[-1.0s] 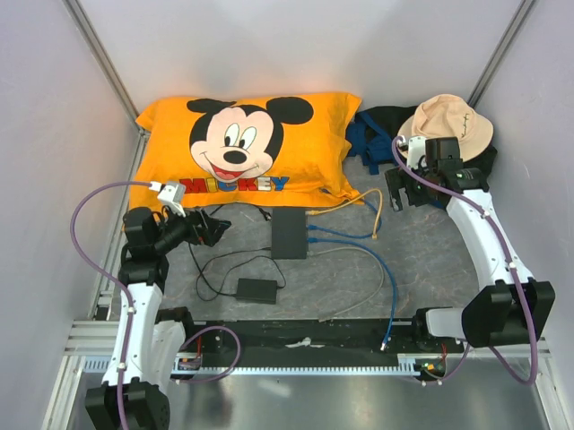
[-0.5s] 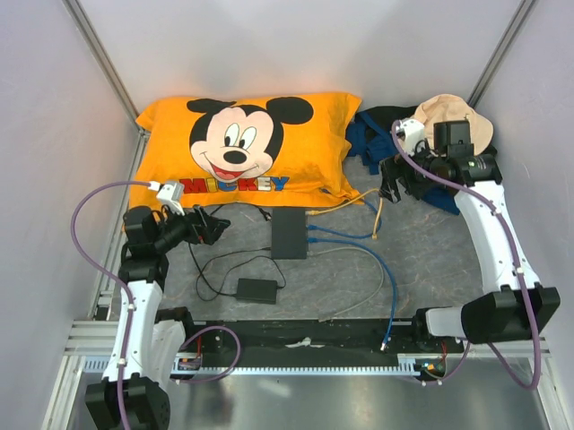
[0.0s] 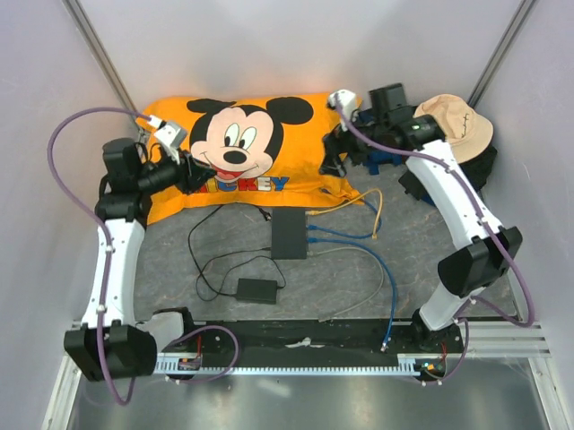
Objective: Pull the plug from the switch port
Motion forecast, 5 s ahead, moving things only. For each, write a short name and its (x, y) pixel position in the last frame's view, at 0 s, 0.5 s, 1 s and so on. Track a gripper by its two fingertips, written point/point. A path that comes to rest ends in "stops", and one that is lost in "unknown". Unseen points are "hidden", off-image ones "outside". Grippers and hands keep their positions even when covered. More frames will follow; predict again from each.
robot's left gripper: (213, 167)/(217, 171) (270, 215)/(270, 215) (286, 226)/(286, 226) (282, 231)/(282, 231) (278, 231)/(290, 234) (277, 227)/(278, 227) (280, 224)/(280, 224) stops
robot's right gripper: (321, 170)/(337, 151) (315, 202)/(332, 188) (315, 205)/(334, 192) (319, 219)/(336, 205) (314, 217)/(331, 203) (315, 210)/(335, 198) (312, 217)/(325, 201) (312, 213)/(318, 200) (310, 219)/(315, 214) (310, 214)/(315, 213) unknown

